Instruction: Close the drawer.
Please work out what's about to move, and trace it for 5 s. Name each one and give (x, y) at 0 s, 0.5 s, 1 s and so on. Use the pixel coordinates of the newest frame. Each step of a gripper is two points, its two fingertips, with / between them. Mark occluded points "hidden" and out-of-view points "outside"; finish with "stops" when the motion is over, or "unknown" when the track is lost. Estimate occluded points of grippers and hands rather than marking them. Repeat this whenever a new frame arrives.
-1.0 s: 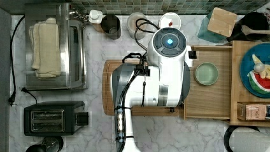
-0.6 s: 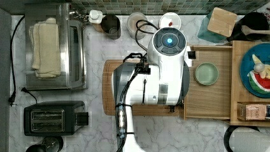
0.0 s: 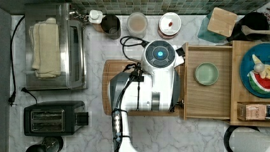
wooden drawer with black handle: (208, 81) (208, 81) (208, 81) (208, 81) (208, 81) (209, 81) (214, 81) (225, 82) (243, 82) (249, 82) (253, 82)
small green bowl: (206, 74) (206, 74) (206, 74) (206, 74) (206, 74) (207, 74) (212, 74) (219, 74) hidden hidden hidden
gripper: (154, 74)/(150, 72) (149, 70)/(145, 70) (145, 70)/(141, 70) (148, 75)/(145, 75) (153, 75)/(150, 75) (166, 76)/(163, 76) (177, 79)/(173, 79) (187, 80)/(184, 80) (206, 80)/(203, 80) (216, 80)/(213, 80) (216, 80)/(213, 80)

